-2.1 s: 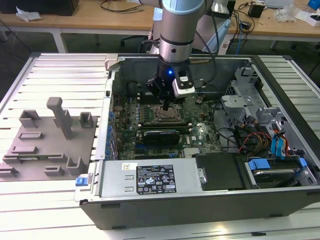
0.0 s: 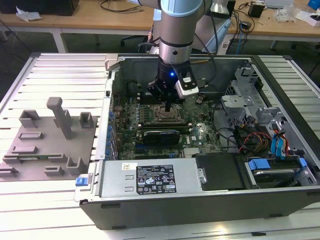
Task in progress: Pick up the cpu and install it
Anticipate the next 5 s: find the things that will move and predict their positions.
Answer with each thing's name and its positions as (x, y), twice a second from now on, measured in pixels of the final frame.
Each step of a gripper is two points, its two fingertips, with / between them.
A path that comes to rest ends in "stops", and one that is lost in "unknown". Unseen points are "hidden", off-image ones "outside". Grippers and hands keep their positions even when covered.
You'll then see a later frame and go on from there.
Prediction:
gripper: (168, 110)/(167, 110) (168, 110)/(167, 110) (168, 111)/(168, 111) (168, 110)/(168, 110) (168, 108)/(168, 108) (168, 108)/(168, 108) (168, 109)/(168, 109) (169, 113)/(169, 113) (169, 116)/(169, 116) stops

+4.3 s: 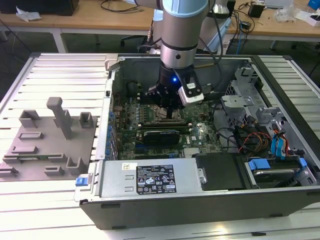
gripper: (169, 117)/(169, 117) (169, 117)/(169, 117) (166, 117)/(166, 117) (164, 119)/(164, 119) stops

